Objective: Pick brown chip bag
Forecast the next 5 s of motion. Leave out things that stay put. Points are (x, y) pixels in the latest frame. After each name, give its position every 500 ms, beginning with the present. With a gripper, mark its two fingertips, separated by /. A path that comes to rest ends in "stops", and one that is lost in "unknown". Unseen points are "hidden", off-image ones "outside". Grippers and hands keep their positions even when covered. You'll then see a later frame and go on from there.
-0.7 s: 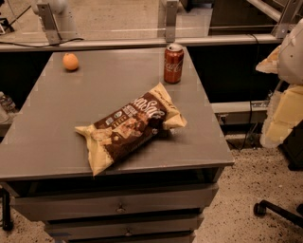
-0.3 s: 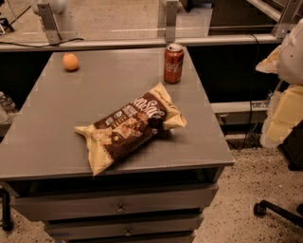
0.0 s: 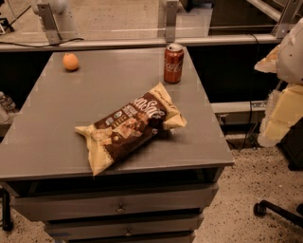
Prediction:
brown chip bag: (131, 127) (131, 127) (131, 127) (131, 127) (131, 127) (131, 127) (131, 127) (132, 125) (135, 120) (140, 110) (150, 85)
white robot gripper with yellow fingers: (256, 68)/(263, 143) (231, 71)/(229, 136) (205, 66)/(196, 125) (177, 64)/(164, 126) (152, 73)/(141, 139) (133, 87)/(127, 156) (126, 102)/(125, 156) (122, 113)/(124, 146) (125, 110)/(127, 131) (131, 100)/(131, 114) (142, 73)/(140, 85)

